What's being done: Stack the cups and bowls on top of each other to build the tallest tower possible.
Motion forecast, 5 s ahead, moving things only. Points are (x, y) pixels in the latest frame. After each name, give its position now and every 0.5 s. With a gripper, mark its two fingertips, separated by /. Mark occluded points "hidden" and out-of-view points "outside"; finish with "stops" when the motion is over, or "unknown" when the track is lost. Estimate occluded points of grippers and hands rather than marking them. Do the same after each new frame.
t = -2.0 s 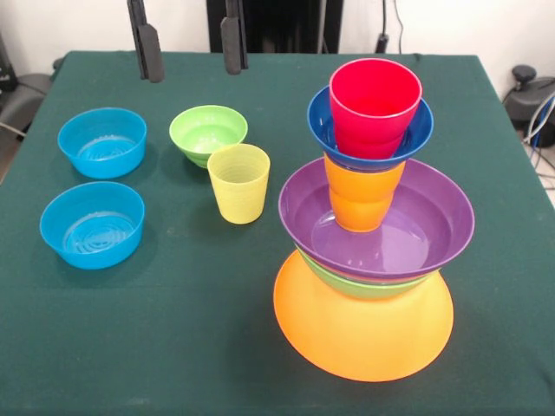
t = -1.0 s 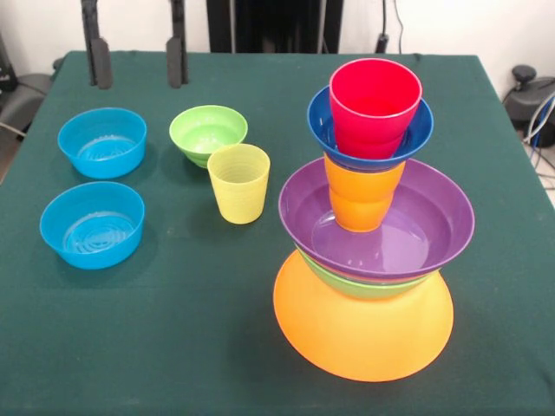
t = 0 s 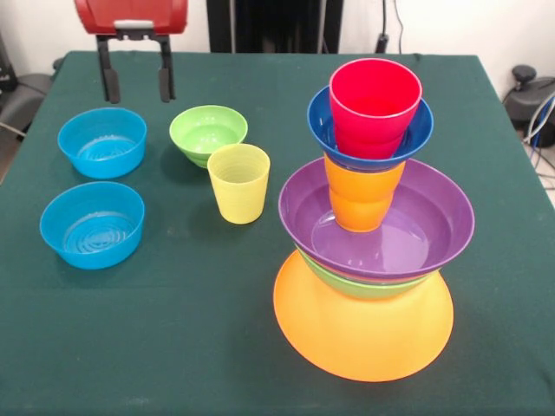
small green bowl: (208, 135) (208, 135) (208, 135) (208, 135) (208, 135) (208, 135) (207, 132) (210, 127) (212, 120) (202, 121) (194, 121)
gripper: (168, 99)/(129, 100) (208, 109)/(173, 110) (239, 122)/(205, 123) (239, 119)/(208, 118) (223, 111)/(193, 109) (241, 113)/(213, 112) (257, 107)/(230, 107) (271, 115)/(245, 115) (281, 123)/(254, 124) (254, 128)/(226, 126) (220, 134)/(191, 131)

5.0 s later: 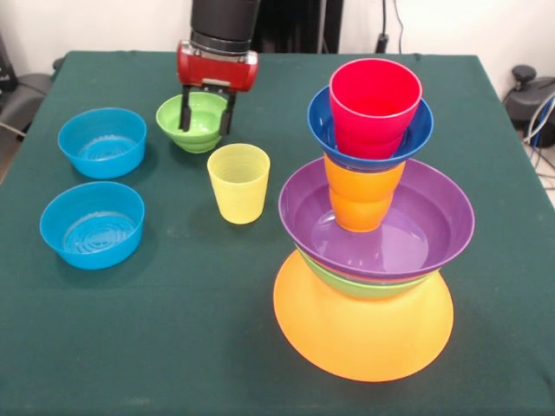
small green bowl: (194, 121) (187, 120) (186, 120) (186, 118) (187, 117) (187, 117) (187, 117) (187, 117) (187, 117) (187, 117) (182, 111)
gripper: (222, 134)/(193, 131) (207, 136)/(178, 132) (208, 139)/(179, 136) (215, 139)/(186, 136) (224, 136)/(195, 133) (223, 130)/(193, 127) (224, 126)/(194, 121) (224, 118)/(196, 114) (230, 118)/(202, 115) (228, 119)/(216, 118) (217, 111)/(217, 111)

